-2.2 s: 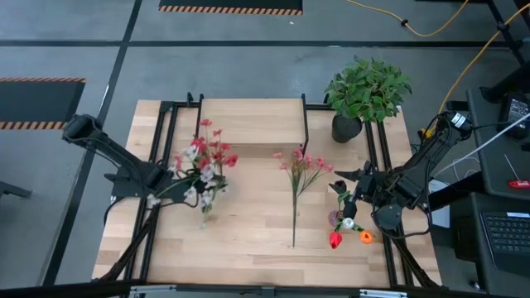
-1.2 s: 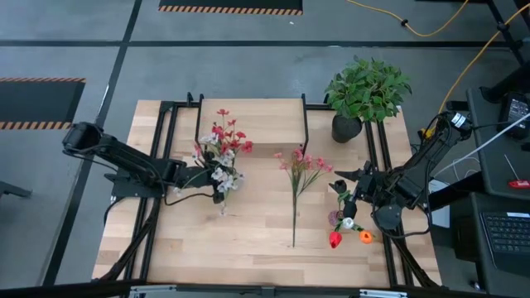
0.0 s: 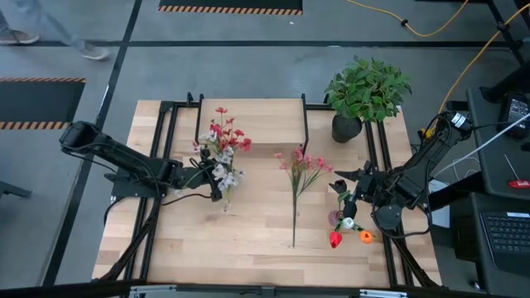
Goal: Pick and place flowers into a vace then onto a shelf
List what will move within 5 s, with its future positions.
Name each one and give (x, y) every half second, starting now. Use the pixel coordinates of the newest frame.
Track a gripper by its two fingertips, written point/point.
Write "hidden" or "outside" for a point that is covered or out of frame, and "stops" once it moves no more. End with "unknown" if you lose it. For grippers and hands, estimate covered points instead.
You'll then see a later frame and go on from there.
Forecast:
multicoloured tulip bunch: (347, 217) (347, 217) (347, 217) (347, 217) (347, 217) (347, 217) (347, 220) (335, 240) (316, 268) stops
robot's left gripper: (232, 166)/(234, 175) (233, 168)/(236, 178) (229, 166)/(232, 178) (222, 164)/(224, 176) (216, 162)/(217, 175) (206, 179)/(205, 193) (210, 202)/(209, 215) (215, 206)/(215, 216) (218, 202)/(219, 211) stops
robot's right gripper: (329, 184)/(335, 173) (329, 184)/(335, 173) (329, 184)/(335, 173) (329, 184)/(335, 173) (329, 184)/(335, 173) (330, 184)/(335, 173) (329, 186)/(334, 174) (326, 181)/(331, 169) (322, 169)/(329, 158) (321, 172)/(327, 161) (320, 178)/(325, 166)

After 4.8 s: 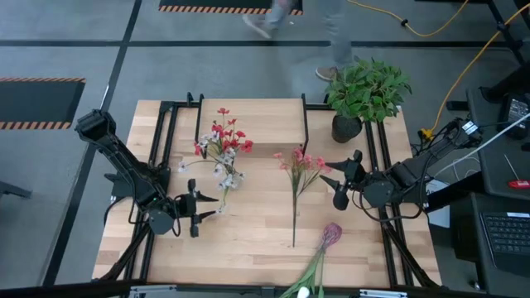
pink flower stem: (298, 185) (298, 185) (298, 185) (298, 185) (298, 185) (298, 185) (298, 185) (299, 185) (299, 184) (297, 179) (296, 175)
robot's left gripper: (219, 201)/(220, 210) (219, 201)/(220, 210) (220, 202)/(220, 211) (220, 198)/(221, 207) (220, 197)/(221, 206) (223, 187)/(225, 196) (225, 192)/(226, 200) stops
robot's right gripper: (320, 176)/(325, 165) (320, 179)/(324, 167) (320, 179)/(324, 167) (318, 187)/(321, 174) (307, 190)/(312, 179) (300, 199)/(309, 190) (295, 201)/(305, 194) (294, 202)/(304, 197) (291, 200)/(301, 196) (293, 193)/(298, 189) (305, 190)/(305, 190)

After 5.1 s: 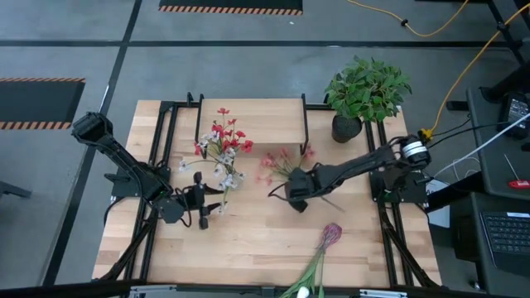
pink flower stem: (296, 174) (296, 171) (292, 170) (286, 168) (280, 164) (268, 162) (262, 158) (256, 157) (244, 154) (238, 151) (234, 153)
robot's right gripper: (304, 187)/(304, 187) (306, 178)/(306, 178) (299, 180)/(299, 180) (291, 183)/(291, 183) (279, 179)/(279, 179) (260, 176)/(260, 176) (249, 172)/(249, 172) (246, 168)/(246, 168) (237, 165)/(237, 165) (236, 164)/(236, 164) (233, 166)/(233, 166)

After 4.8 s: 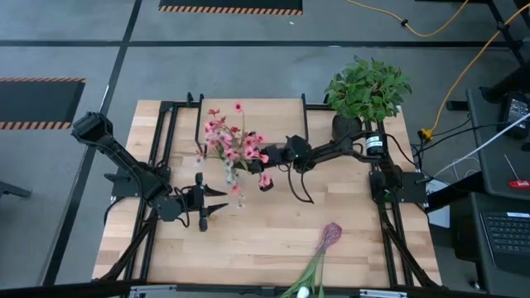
clear glass vase: (230, 188) (231, 188) (229, 188) (229, 188) (231, 187) (231, 187) (231, 187) (231, 186) (230, 182) (230, 179) (229, 177)
white flower stem: (224, 163) (223, 166) (221, 165) (219, 165) (214, 162) (213, 164) (213, 165) (213, 164) (213, 160) (214, 156) (214, 156)
red flower stem: (225, 147) (226, 149) (226, 149) (226, 150) (240, 152) (238, 152) (237, 151) (237, 150) (237, 147) stops
pink flower stem: (236, 151) (232, 156) (228, 157) (228, 157) (227, 161) (227, 162) (227, 162) (227, 160) (226, 157) stops
robot's right gripper: (234, 165)/(234, 165) (234, 169)/(234, 169) (233, 172)/(233, 172) (232, 172)/(232, 172) (232, 176)/(232, 176) (233, 181)/(232, 179) (233, 185)/(231, 176) (232, 182)/(231, 172) (231, 180)/(230, 171) (229, 175)/(230, 166) (229, 175)/(231, 165)

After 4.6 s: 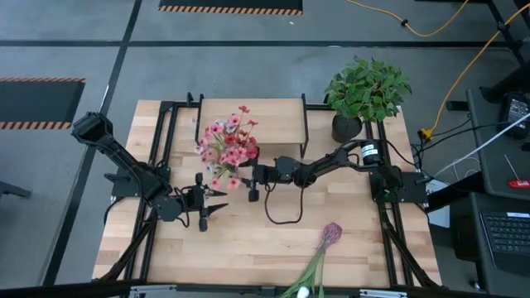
robot's left gripper: (228, 195)/(229, 203) (228, 195)/(229, 204) (228, 196)/(229, 205) (228, 196)/(229, 205) (228, 198)/(228, 207) (228, 202)/(228, 211) (217, 192)/(218, 196) (219, 189)/(219, 189) (221, 182)/(223, 188) (221, 173)/(225, 185) (224, 170)/(229, 181)
robot's right gripper: (229, 175)/(230, 165) (230, 175)/(231, 165) (231, 172)/(234, 163) (232, 174)/(235, 165) (241, 187)/(242, 179) (269, 185)/(269, 185) (286, 184)/(286, 184) stops

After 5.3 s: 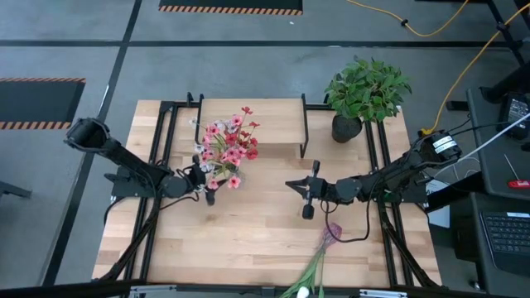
clear glass vase: (229, 176) (229, 176) (229, 176) (230, 176) (231, 176) (230, 172) (225, 160) (222, 138) (222, 114) (220, 102) (218, 103)
white flower stem: (214, 156) (214, 156) (214, 156) (214, 156) (215, 155) (213, 148) (203, 132) (199, 110) (200, 88) (199, 76) (197, 77)
red flower stem: (238, 143) (238, 143) (238, 143) (239, 143) (240, 142) (240, 135) (232, 118) (227, 95) (225, 70) (222, 56) (217, 57)
pink flower stem: (226, 153) (226, 153) (226, 153) (226, 153) (228, 152) (226, 147) (217, 129) (213, 106) (212, 81) (211, 68) (209, 67)
robot's left gripper: (224, 167)/(229, 179) (229, 164)/(234, 176) (236, 163)/(241, 174) (239, 166)/(242, 173) (241, 166)/(242, 170) (241, 163)/(243, 168) (231, 146)/(233, 151) (230, 129)/(232, 134) (230, 102)/(233, 107) (223, 92)/(226, 96) (221, 92)/(224, 96)

